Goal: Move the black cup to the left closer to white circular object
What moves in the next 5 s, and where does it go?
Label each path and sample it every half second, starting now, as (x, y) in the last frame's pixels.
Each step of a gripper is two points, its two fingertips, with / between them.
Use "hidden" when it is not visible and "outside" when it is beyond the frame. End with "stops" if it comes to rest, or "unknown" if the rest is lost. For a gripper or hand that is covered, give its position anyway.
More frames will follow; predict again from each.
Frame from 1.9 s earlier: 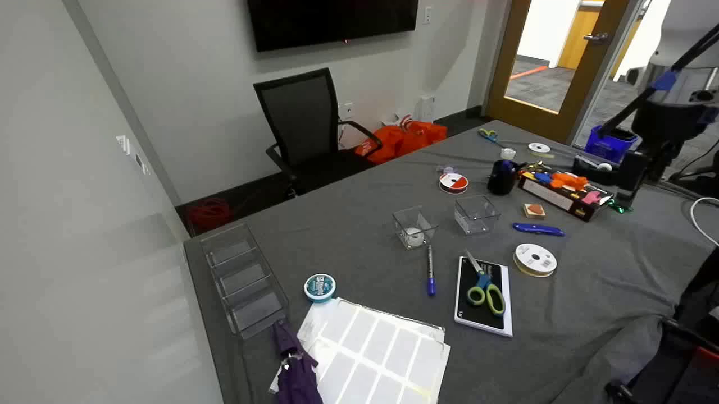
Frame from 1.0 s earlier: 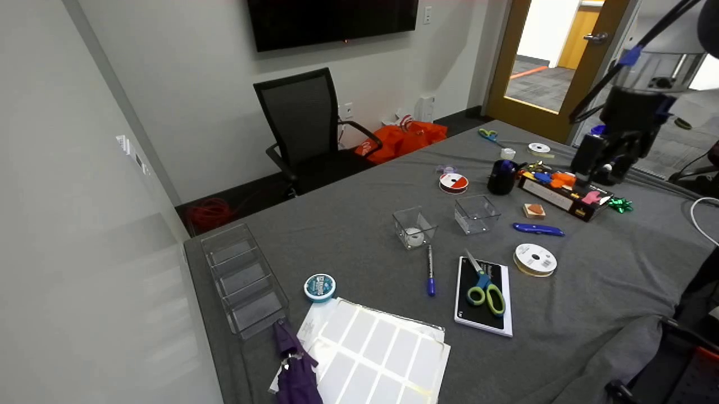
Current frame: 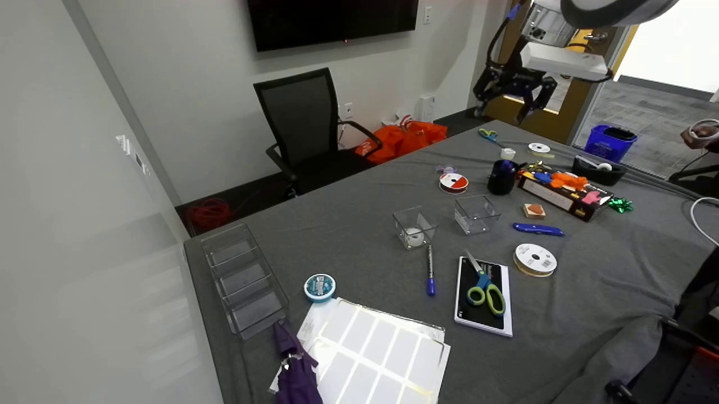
gripper: (515, 121)/(479, 115) (515, 106)/(480, 101) (515, 106)/(481, 101) (517, 104)/(483, 100) (514, 125)/(482, 122) (507, 135)/(477, 135) (507, 136)/(478, 136) (511, 139)/(482, 140) (510, 143)/(482, 143) (507, 154)/(480, 154) (506, 162)/(480, 163)

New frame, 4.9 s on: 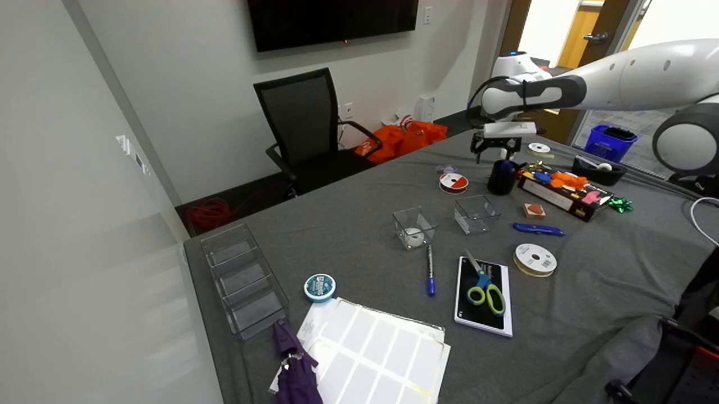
black cup: (502, 177) (502, 177) (503, 176) (503, 175) (502, 172) (501, 167) (509, 171) (516, 176) (518, 181) (520, 189) (521, 197)
gripper: (506, 161)/(480, 162) (504, 167)/(483, 167) (498, 169)/(490, 169) (494, 169)/(493, 169) (494, 167)/(492, 167) (491, 161)/(489, 161) (501, 167)/(500, 167) (509, 170)/(508, 170) (511, 176)/(510, 176) (513, 184)/(511, 184) (516, 193)/(515, 194)

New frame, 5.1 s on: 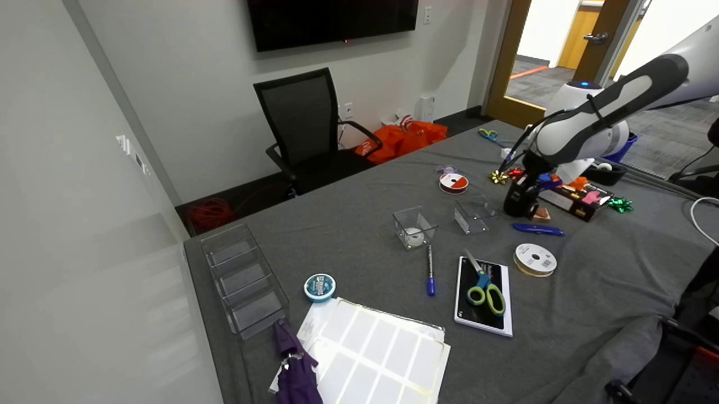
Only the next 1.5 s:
black cup: (521, 200) (524, 217) (526, 220) (527, 222)
gripper: (517, 197)/(516, 198) (523, 215)/(522, 216) (526, 218)/(526, 219) (532, 210)/(526, 217)

